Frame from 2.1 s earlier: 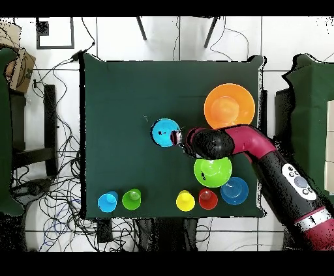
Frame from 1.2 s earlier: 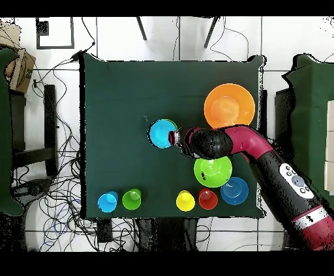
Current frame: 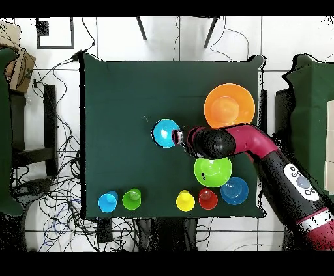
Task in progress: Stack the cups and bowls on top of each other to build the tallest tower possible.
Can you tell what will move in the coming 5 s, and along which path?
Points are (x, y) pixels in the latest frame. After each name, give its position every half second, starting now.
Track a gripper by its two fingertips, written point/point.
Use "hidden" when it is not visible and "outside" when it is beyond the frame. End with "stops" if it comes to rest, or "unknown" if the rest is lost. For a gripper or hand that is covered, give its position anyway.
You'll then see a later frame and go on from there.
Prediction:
gripper: (177, 131)/(177, 131) (176, 132)/(176, 132) (176, 132)/(176, 132) (176, 132)/(176, 132) (171, 132)/(180, 131) (171, 132)/(180, 131) (172, 133)/(181, 132) (174, 134)/(183, 133) (181, 127)/(192, 126) (174, 121)/(185, 118) (157, 122)/(168, 118)

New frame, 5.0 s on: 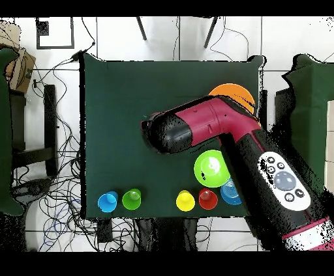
gripper: (157, 122)/(168, 118) (155, 124)/(166, 120) (152, 136)/(163, 132) (144, 147)/(155, 144) (138, 152)/(150, 149) (134, 156)/(145, 154) (140, 160)/(151, 159) (147, 162)/(158, 161) (149, 163)/(160, 162) (142, 166)/(153, 165) (139, 167)/(150, 166)

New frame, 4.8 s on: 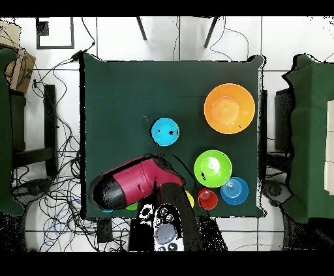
gripper: (139, 168)/(150, 166) (141, 167)/(152, 166) (143, 169)/(153, 167) (137, 173)/(147, 171) (137, 173)/(147, 171) (144, 176)/(153, 175) (144, 177)/(154, 176) (143, 174)/(153, 173) (143, 174)/(154, 174) (133, 174)/(143, 173) (129, 178)/(139, 176)

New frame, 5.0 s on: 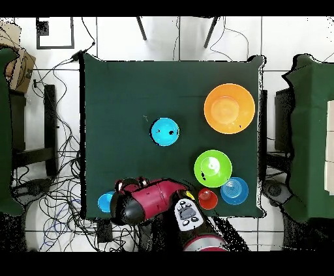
gripper: (129, 178)/(139, 176) (134, 183)/(145, 183) (130, 193)/(140, 191) (116, 204)/(126, 201) (131, 203)/(142, 201) (141, 201)/(151, 200) (140, 205)/(149, 203) (144, 206)/(153, 204) (142, 206)/(152, 205) (138, 202)/(148, 201) (137, 199)/(147, 198)

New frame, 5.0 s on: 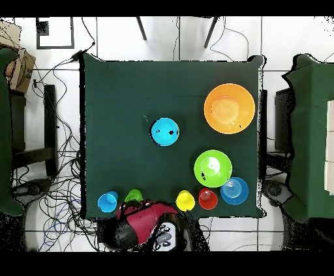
gripper: (137, 199)/(147, 198) (141, 198)/(151, 198) (135, 203)/(145, 202) (131, 207)/(141, 205) (135, 203)/(145, 201) (137, 200)/(146, 199) (139, 198)/(149, 196) (141, 198)/(151, 197) (145, 196)/(147, 195) (145, 194)/(146, 194) (147, 193)/(148, 193)

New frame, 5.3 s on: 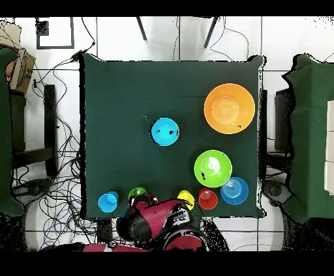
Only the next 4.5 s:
green cup: (138, 197) (138, 190) (144, 180) (142, 174) (133, 169) (126, 164) (125, 156) (123, 154) (121, 152) (128, 148)
gripper: (147, 193)/(148, 193) (147, 189)/(147, 189) (153, 180)/(153, 180) (155, 175)/(155, 175) (148, 168)/(148, 168) (138, 164)/(138, 164) (137, 155)/(137, 155) (136, 153)/(136, 153) (135, 151)/(135, 151) (144, 147)/(144, 147)

